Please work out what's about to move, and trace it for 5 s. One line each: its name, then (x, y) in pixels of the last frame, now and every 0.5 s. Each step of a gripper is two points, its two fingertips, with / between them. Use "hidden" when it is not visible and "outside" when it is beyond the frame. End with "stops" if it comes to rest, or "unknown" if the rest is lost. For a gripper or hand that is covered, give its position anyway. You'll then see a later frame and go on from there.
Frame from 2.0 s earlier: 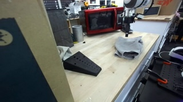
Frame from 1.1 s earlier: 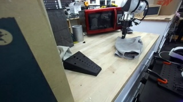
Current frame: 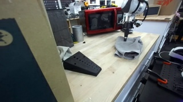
gray cloth: (129, 47) (129, 47) (128, 44) (126, 41) (124, 40) (124, 41) (124, 42) (124, 43) (124, 45) (125, 47) (126, 47)
gripper: (126, 41)/(125, 41) (125, 41)/(125, 41) (124, 35)/(124, 35) (123, 32)/(123, 32) (119, 33)/(119, 33) (115, 35)/(115, 36) (118, 36)/(118, 36) (120, 39)/(120, 39) (117, 44)/(117, 44) (119, 47)/(119, 47) (127, 41)/(128, 41)

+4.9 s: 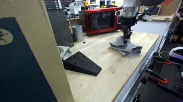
gray cloth: (126, 47) (127, 47) (129, 49) (130, 49) (130, 49) (130, 49) (130, 50) (130, 50) (130, 50) (131, 50) (134, 50)
gripper: (125, 43)/(125, 43) (133, 43)/(133, 43) (139, 46)/(143, 47) (135, 34)/(144, 31) (127, 33)/(134, 30) (121, 46)/(126, 45) (126, 48)/(128, 48) (132, 44)/(134, 44) (135, 44)/(135, 44) (141, 42)/(141, 42) (150, 38)/(151, 38)

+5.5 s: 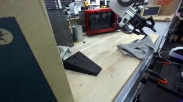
gripper: (148, 36)/(155, 32) (139, 37)/(153, 30) (126, 38)/(137, 35) (128, 43)/(138, 41) (134, 46)/(138, 46) (136, 46)/(136, 46) (134, 42)/(134, 42) (139, 41)/(140, 41) (146, 42)/(146, 42) (146, 39)/(152, 37) (139, 40)/(153, 35)

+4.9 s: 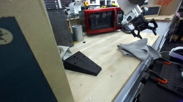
gripper: (143, 40)/(155, 35) (133, 41)/(146, 37) (133, 42)/(145, 38) (132, 43)/(144, 41) (138, 47)/(150, 43) (153, 44)/(167, 35) (153, 41)/(168, 32) (129, 45)/(140, 43) (120, 46)/(129, 47) (120, 47)/(128, 49) (123, 48)/(126, 49)

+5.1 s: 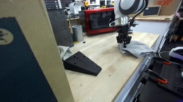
gray cloth: (136, 49) (128, 46) (121, 44) (117, 43) stops
gripper: (123, 48)/(125, 48) (118, 43)/(119, 44) (114, 40)/(114, 40) (113, 37)/(111, 37) (117, 34)/(113, 35) (119, 34)/(116, 36) (120, 33)/(118, 34) (121, 33)/(118, 34) (119, 33)/(117, 33) (116, 32)/(113, 32) (116, 30)/(112, 31)

